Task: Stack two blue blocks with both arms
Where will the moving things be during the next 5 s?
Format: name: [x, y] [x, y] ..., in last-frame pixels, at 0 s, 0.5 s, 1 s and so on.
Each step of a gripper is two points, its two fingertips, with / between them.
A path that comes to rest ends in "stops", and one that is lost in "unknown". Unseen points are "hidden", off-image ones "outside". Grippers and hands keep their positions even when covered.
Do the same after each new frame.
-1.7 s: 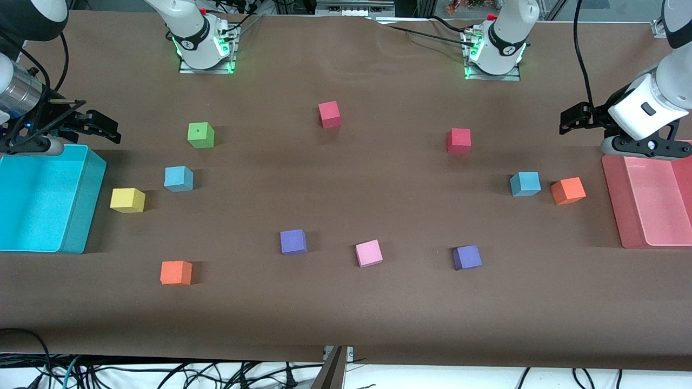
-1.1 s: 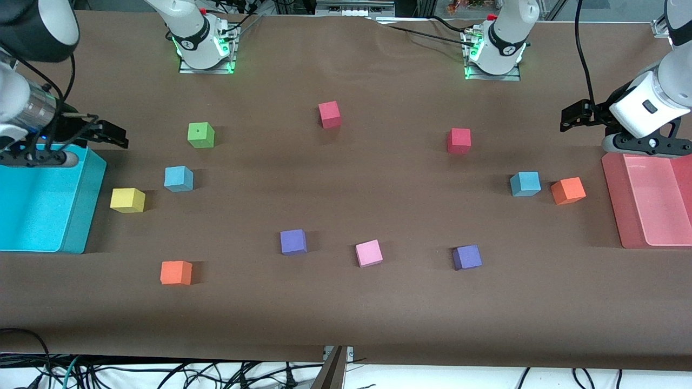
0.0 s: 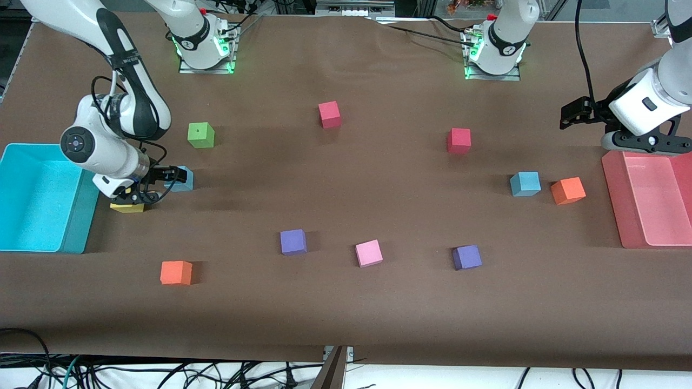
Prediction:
light blue block: [178, 178] [177, 178] [176, 178] [182, 178] [231, 180] [307, 191] [336, 198] stops
robot's left gripper: [562, 125]/[604, 130] [562, 125]/[604, 129] [562, 124]/[604, 129] [562, 125]/[604, 130] [563, 125]/[604, 130] [563, 126]/[604, 130] [556, 137]/[594, 141] [535, 163]/[569, 167] [526, 180]/[556, 183] [516, 183]/[545, 186] [518, 185]/[536, 187]
robot's right gripper: [154, 181]/[182, 180] [162, 185]/[189, 182] [168, 185]/[185, 182] [161, 184]/[180, 181] [225, 181]/[245, 181] [299, 195]/[317, 197] [330, 199]/[347, 200] [329, 201]/[350, 202] [325, 205]/[354, 205] [295, 202]/[327, 198] [295, 187]/[326, 177]

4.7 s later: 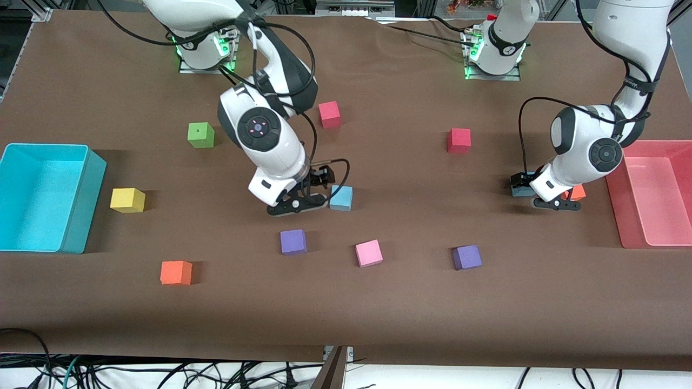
light blue block: [526, 184] [524, 183] [476, 174] hidden hidden hidden hidden hidden hidden [342, 189] [342, 189]
robot's left gripper: [514, 185]/[541, 187] [520, 184]/[538, 186] [484, 172]/[505, 175] [404, 169]/[425, 169] [363, 191]/[382, 190] [344, 198]/[362, 196] [336, 190]/[354, 188] [333, 191]/[351, 189] [329, 191]/[355, 188] [332, 195]/[362, 191] [381, 193]/[415, 186]
robot's right gripper: [290, 193]/[324, 187] [300, 187]/[330, 176] [308, 194]/[332, 179] [310, 198]/[327, 177] [314, 203]/[329, 180] [319, 204]/[333, 180] [321, 203]/[335, 179] [322, 204]/[335, 180] [322, 204]/[335, 180] [322, 205]/[336, 181] [314, 194]/[329, 170]

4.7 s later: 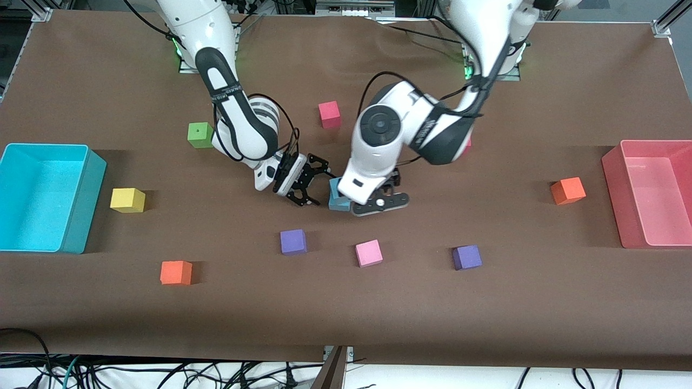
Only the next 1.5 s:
robot's left gripper: [349, 195]/[381, 188] [422, 178]/[458, 173] [522, 149]/[562, 148] [563, 142]/[604, 145]
robot's right gripper: [320, 203]/[335, 178] [308, 186]/[323, 162] [268, 170]/[283, 148] [188, 163]/[214, 147]

